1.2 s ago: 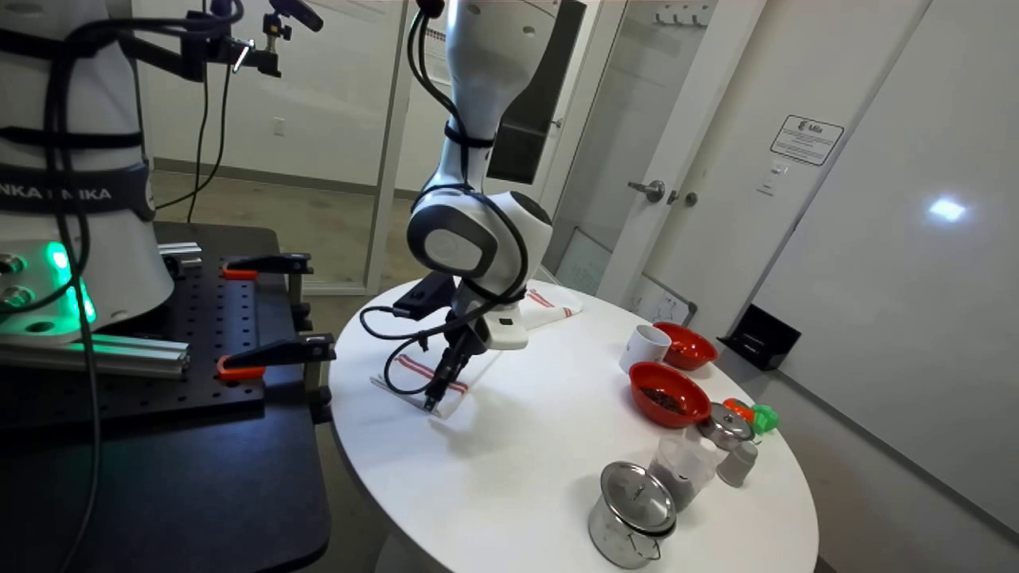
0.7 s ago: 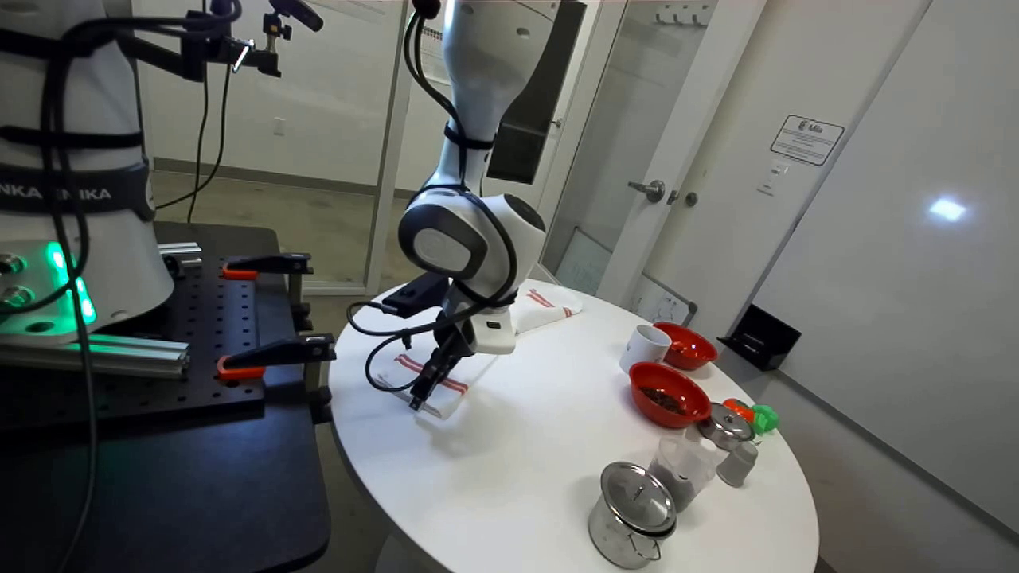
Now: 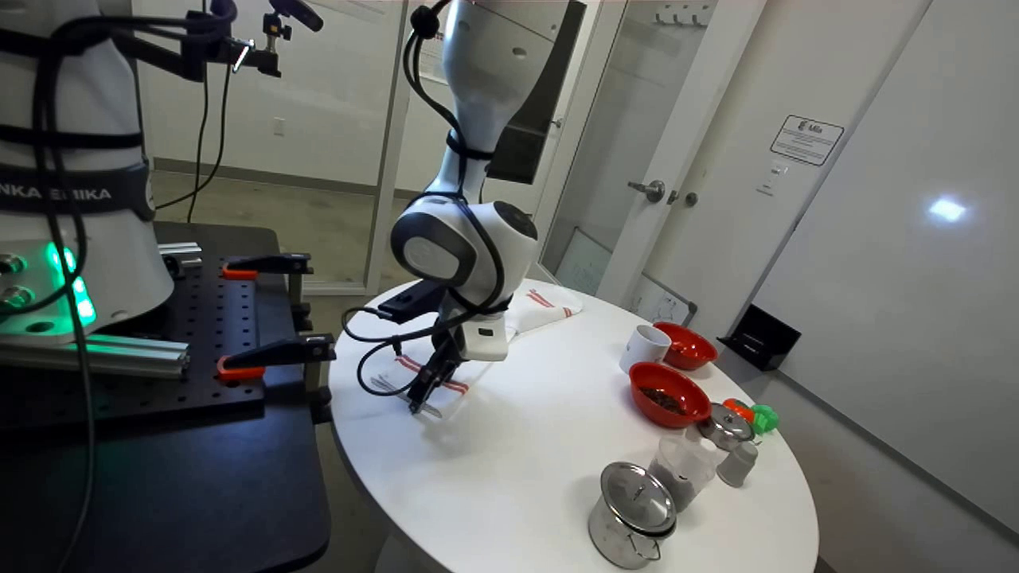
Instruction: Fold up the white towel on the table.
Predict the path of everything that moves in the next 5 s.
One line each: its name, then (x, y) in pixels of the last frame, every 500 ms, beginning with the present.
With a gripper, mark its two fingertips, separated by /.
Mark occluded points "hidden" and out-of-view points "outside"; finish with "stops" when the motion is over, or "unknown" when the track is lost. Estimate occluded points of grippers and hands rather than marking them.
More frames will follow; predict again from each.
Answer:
gripper: (418, 409)/(444, 380) (426, 404)/(445, 384) (432, 401)/(442, 390) (427, 407)/(452, 381) (422, 419)/(454, 389) (430, 414)/(449, 396) (439, 403)/(443, 399) (449, 401)/(449, 401) (465, 387)/(465, 387) (480, 381)/(480, 381) (476, 396)/(476, 396)

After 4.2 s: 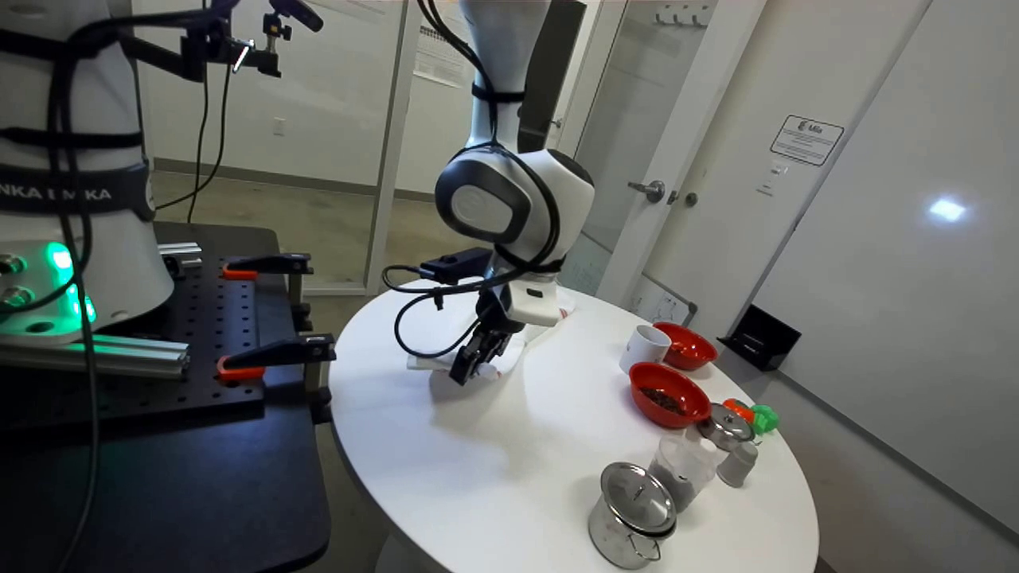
white towel with red stripes: (492, 345) (490, 356) (488, 366) (489, 370) (494, 361) (501, 344) (507, 329) (510, 322) (508, 327) (509, 332) (516, 331)
gripper: (470, 382)/(470, 382) (481, 384)/(481, 384) (467, 408)/(467, 408) (469, 412)/(469, 412) (513, 337)/(513, 337) (534, 303)/(534, 303) (535, 286)/(535, 286) (543, 273)/(543, 273) (533, 290)/(533, 290) (536, 301)/(536, 301) (551, 297)/(551, 297)

